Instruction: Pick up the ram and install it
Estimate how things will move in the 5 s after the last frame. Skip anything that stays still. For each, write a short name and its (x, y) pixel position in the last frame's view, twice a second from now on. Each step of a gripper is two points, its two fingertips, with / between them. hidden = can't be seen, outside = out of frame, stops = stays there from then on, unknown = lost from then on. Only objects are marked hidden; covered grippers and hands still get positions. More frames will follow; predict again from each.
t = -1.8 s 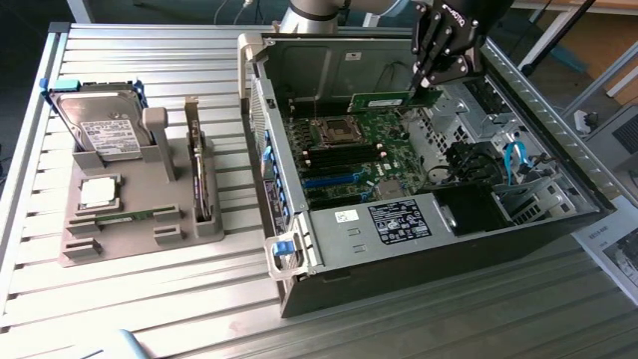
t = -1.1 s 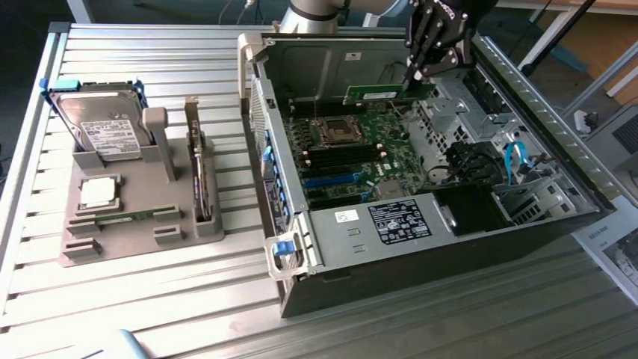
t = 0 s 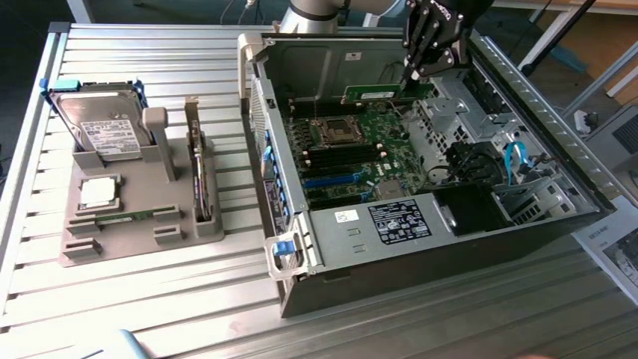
green RAM stick: (387, 94) (387, 94) (386, 92) (384, 90) (381, 89) (379, 93) (378, 95) (377, 96) (375, 97) (374, 99) (371, 103)
gripper: (392, 128)/(392, 129) (392, 128)/(392, 129) (392, 128)/(392, 129) (391, 127)/(391, 128) (389, 124)/(389, 125) (388, 127)/(388, 128) (386, 132)/(386, 133) (385, 133)/(385, 134) (384, 133)/(384, 134) (383, 134)/(383, 135) (380, 140)/(381, 141)

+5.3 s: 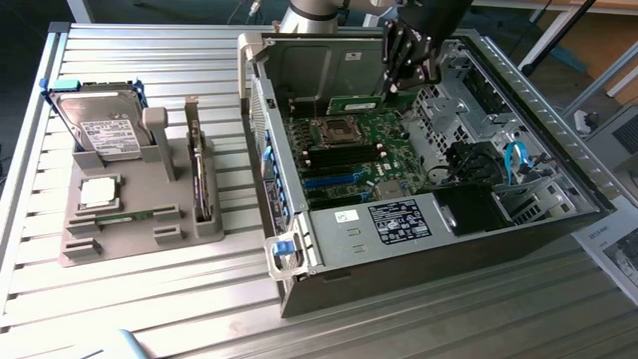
green RAM stick: (369, 105) (366, 107) (364, 110) (362, 114) (359, 117) (357, 121) (355, 123) (353, 124) (351, 127) (348, 130) (347, 133)
gripper: (379, 142)/(379, 143) (376, 145)/(376, 146) (374, 148)/(374, 149) (372, 151)/(372, 152) (370, 156)/(370, 157) (368, 160)/(368, 161) (367, 163)/(367, 164) (365, 164)/(366, 165) (364, 167)/(364, 168) (362, 170)/(362, 171) (360, 174)/(360, 175)

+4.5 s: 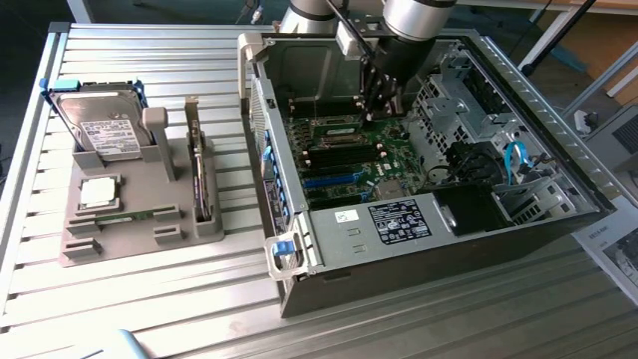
green RAM stick: (348, 130) (347, 133) (345, 136) (344, 138) (343, 140) (345, 140) (346, 140) (348, 140) stops
gripper: (362, 170)/(362, 171) (360, 174)/(360, 175) (359, 177)/(359, 178) (357, 180)/(357, 181) (356, 182)/(356, 183) (356, 182)/(356, 183) (360, 183)/(360, 184) (364, 183)/(364, 184) stops

